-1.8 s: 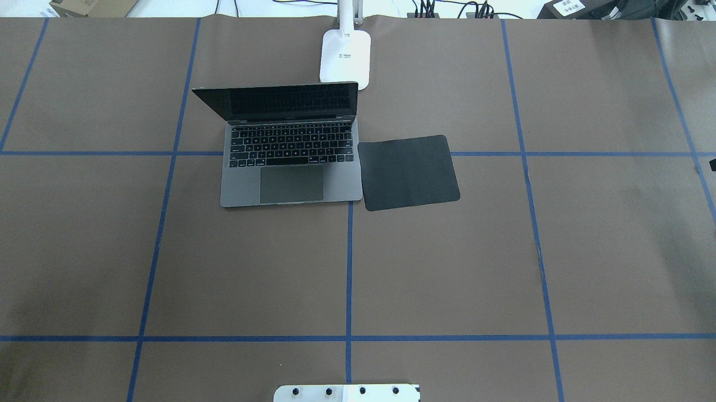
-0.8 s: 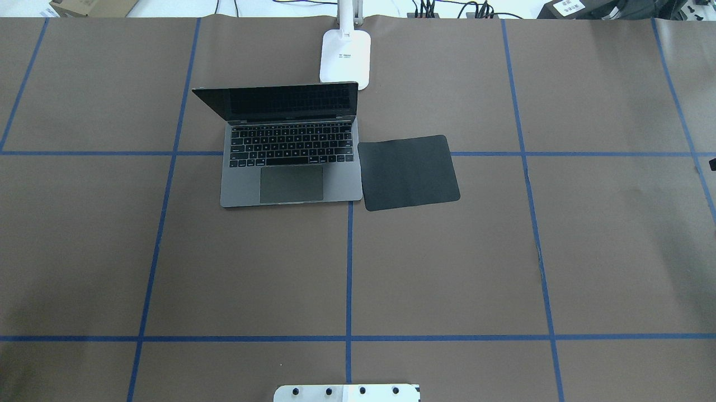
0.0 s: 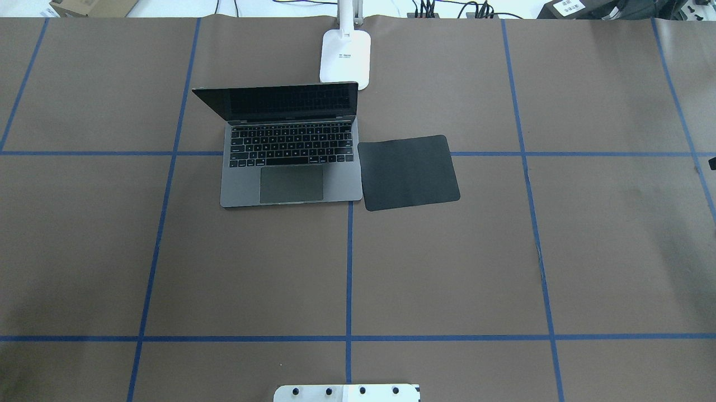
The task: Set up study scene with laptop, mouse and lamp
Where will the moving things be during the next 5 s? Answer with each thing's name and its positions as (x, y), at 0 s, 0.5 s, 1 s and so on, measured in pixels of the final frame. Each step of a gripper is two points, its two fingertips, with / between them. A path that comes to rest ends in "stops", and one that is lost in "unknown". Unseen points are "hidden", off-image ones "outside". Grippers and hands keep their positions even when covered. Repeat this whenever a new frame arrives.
white computer mouse: hidden hidden hidden (15, 385) (72, 346) (158, 291) (253, 243) (331, 205) (386, 172) (390, 162) (388, 165)
left gripper: outside outside outside (0, 393)/(30, 398) (53, 351)/(91, 354) (140, 295)/(178, 297) (235, 245)/(274, 244) (314, 207)/(351, 203) (371, 175)/(403, 170) (375, 164)/(406, 162) (373, 166)/(407, 163)

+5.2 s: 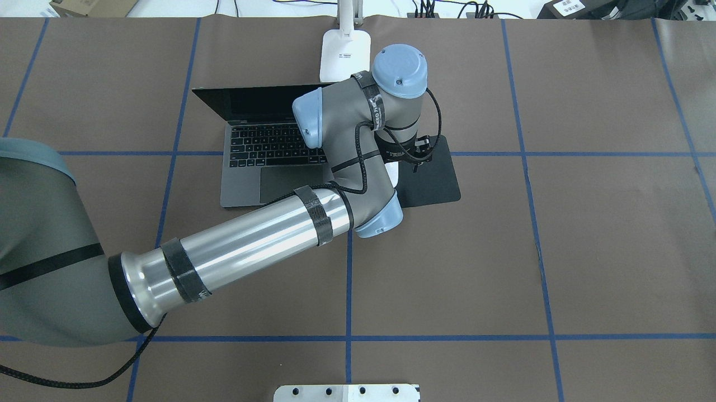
left gripper: (369, 166)/(411, 164) (369, 160)/(411, 158) (288, 149)/(319, 152) (197, 137)/(218, 146) (78, 129)/(93, 140) outside outside outside outside outside outside

